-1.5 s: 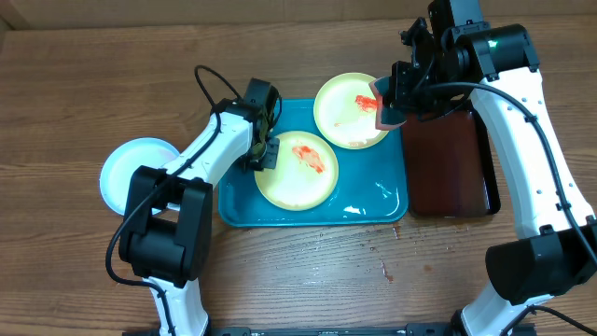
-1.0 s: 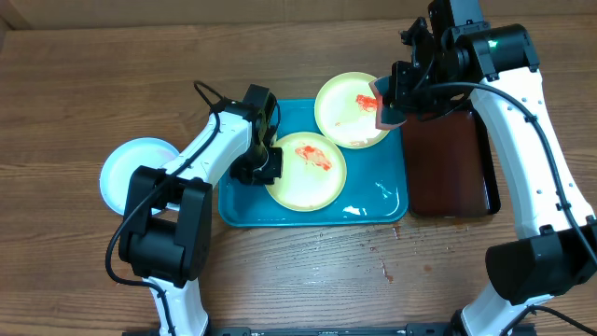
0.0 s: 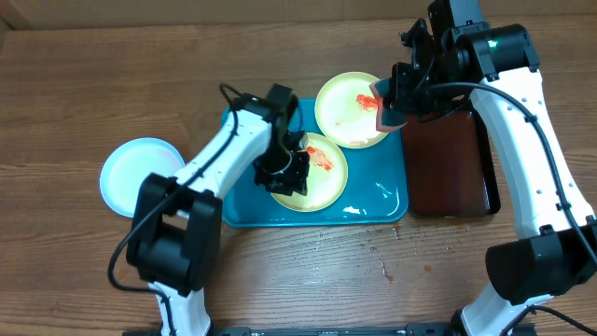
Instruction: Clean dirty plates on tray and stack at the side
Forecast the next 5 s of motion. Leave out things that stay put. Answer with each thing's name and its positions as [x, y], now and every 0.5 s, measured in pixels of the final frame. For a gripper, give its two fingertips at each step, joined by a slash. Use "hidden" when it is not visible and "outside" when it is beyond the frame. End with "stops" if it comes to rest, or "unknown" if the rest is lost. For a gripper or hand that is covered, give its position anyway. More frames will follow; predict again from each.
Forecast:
robot's left gripper: [291, 193]/[304, 192] [300, 188]/[313, 187] [300, 199]/[306, 195] [296, 207]/[305, 200] [300, 207]/[307, 200] [303, 201]/[304, 200] [292, 189]/[294, 188] [307, 205]/[316, 200] [297, 216]/[305, 205] stops

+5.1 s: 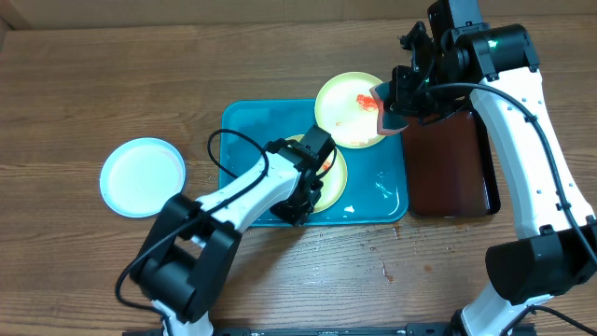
yellow plate: [305, 174] [299, 174] [294, 175] [289, 177] [288, 180] [292, 176] [290, 176] [287, 176] [286, 174] stops
pink and green sponge: [387, 107] [380, 108] [372, 108] [356, 117] [328, 139] [323, 157] [318, 167] [310, 175] [284, 193] [304, 171] [312, 167]
robot's left gripper: [298, 218]/[304, 208] [297, 209]/[297, 209] [262, 194]/[263, 194] [250, 180]/[250, 180] [247, 183]/[247, 183] [254, 184]/[254, 184] [247, 183]/[247, 183] [247, 183]/[247, 183] [246, 180]/[247, 180] stops
robot's right gripper: [387, 108]/[387, 108] [387, 109]/[387, 109] [385, 108]/[386, 108] [349, 119]/[349, 119] [326, 138]/[326, 138] [323, 155]/[323, 155] [314, 165]/[314, 165] [308, 171]/[308, 171] [282, 196]/[282, 196] [318, 168]/[319, 168] [295, 168]/[295, 168]

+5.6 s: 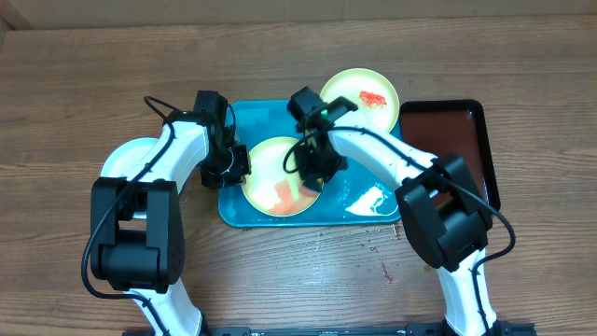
pink and green sponge: [312, 177] [304, 167] [280, 177] [304, 183] [306, 159] [278, 188] [295, 191] [309, 170] [285, 155] [274, 161] [281, 173]
robot's right gripper: [314, 176]/[314, 176] [301, 162]/[301, 162] [268, 184]/[268, 184] [303, 182]/[303, 182] [301, 156]/[301, 155] [276, 191]/[276, 191] [298, 192]/[298, 192] [308, 165]/[308, 165] [277, 147]/[277, 147] [265, 164]/[265, 164] [284, 168]/[284, 168]

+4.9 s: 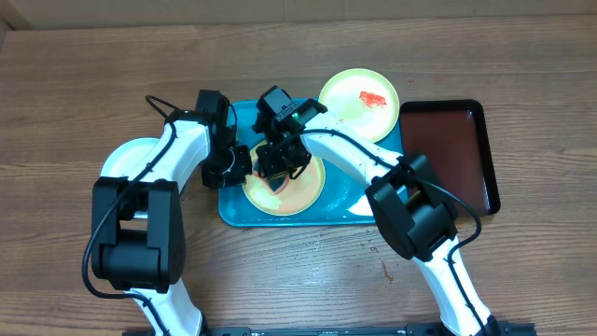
yellow plate: [284, 175] [286, 175] [286, 179] [286, 177] [285, 176] [282, 172] [280, 170] [279, 168] [258, 143] [242, 124] [244, 116]
pink and green sponge: [273, 175] [312, 162] [308, 178] [276, 185] [317, 126] [350, 106] [370, 95] [371, 96] stops
robot's left gripper: [243, 182]/[243, 182] [245, 181]/[245, 181] [245, 182]/[245, 182] [245, 182]/[245, 182] [245, 181]/[245, 181] [236, 169]/[239, 169] [240, 182]/[246, 180] [243, 177]/[243, 177] [215, 134]/[215, 134] [217, 127]/[217, 127] [223, 115]/[223, 115]
robot's right gripper: [274, 175]/[274, 175] [320, 159]/[320, 159] [305, 176]/[305, 176] [272, 182]/[272, 182] [316, 123]/[316, 123] [368, 94]/[368, 94] [369, 95]/[369, 95] [370, 96]/[370, 96] stops

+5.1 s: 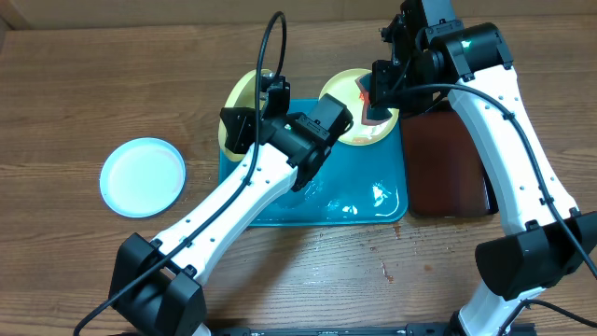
yellow plate: [245, 115] [246, 111] [227, 124] [196, 143] [136, 173] [142, 176] stops
yellow plate: [358, 106] [358, 106] [358, 106] [358, 106] [358, 106] [358, 106] [358, 106] [358, 106] [358, 106] [349, 113] [326, 129]
robot's left gripper: [223, 113]/[223, 113] [223, 111]/[223, 111] [218, 144]/[218, 144] [144, 154]/[145, 154] [102, 200]/[103, 200] [96, 218]/[117, 193] [132, 175]/[168, 149] [251, 110]/[292, 99] [312, 126]/[339, 114] [324, 128]/[326, 127] [289, 135]/[289, 134]

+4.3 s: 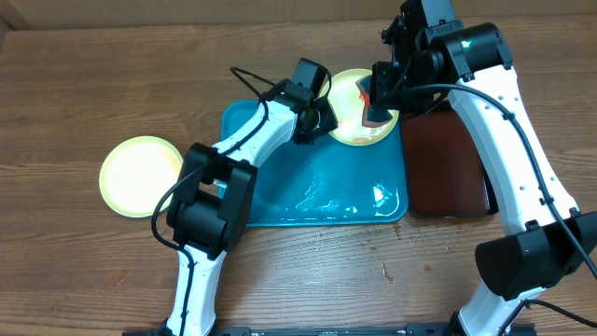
yellow plate: [358, 106] [335, 122] [312, 138] [293, 151] stops
pink and green sponge: [374, 101] [374, 101] [375, 102] [375, 103] [375, 103] [375, 103] [375, 103] [349, 116] [331, 133] [326, 142] [317, 151]
robot's left gripper: [319, 130]/[332, 123] [318, 129]/[318, 129] [255, 144]/[256, 144] [228, 149]/[270, 149] [228, 144]/[270, 130] [248, 164]/[267, 156] [256, 160]/[258, 159] stops
robot's right gripper: [373, 101]/[373, 101] [373, 101]/[373, 101] [373, 101]/[373, 101] [373, 103]/[374, 103] [374, 104]/[374, 104] [374, 104]/[374, 104] [374, 103]/[374, 103] [345, 116]/[345, 116] [330, 130]/[330, 130] [323, 142]/[323, 142] [314, 147]/[314, 147]

